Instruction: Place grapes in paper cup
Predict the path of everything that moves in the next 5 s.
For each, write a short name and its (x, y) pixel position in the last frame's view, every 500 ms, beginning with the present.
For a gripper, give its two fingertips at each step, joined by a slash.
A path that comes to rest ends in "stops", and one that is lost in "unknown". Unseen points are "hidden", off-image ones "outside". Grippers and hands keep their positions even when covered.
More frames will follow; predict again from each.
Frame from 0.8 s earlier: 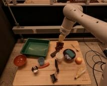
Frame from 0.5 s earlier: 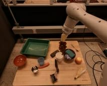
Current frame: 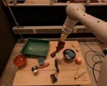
dark red grapes: (61, 46) (61, 47) (62, 48) (63, 49) (63, 49) (62, 49) (62, 49) (61, 50) (61, 52) (60, 53) (60, 54)
robot's right gripper: (63, 41)/(62, 41) (63, 41)/(63, 42) (63, 42)/(63, 43) (63, 43)/(63, 44) (64, 44)/(63, 44) (63, 44)/(63, 44) (63, 44)/(63, 45) (62, 45)/(61, 45) (62, 46)/(61, 47) (61, 48)/(61, 49) (61, 49)/(60, 50)

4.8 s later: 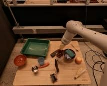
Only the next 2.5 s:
dark red grapes: (60, 54) (60, 54) (59, 55) (59, 55) stops
robot's right gripper: (61, 49)/(61, 49) (60, 50)/(60, 50) (60, 50)/(60, 50) (60, 49)/(59, 51) (62, 47)/(58, 53) (62, 47)/(58, 54)

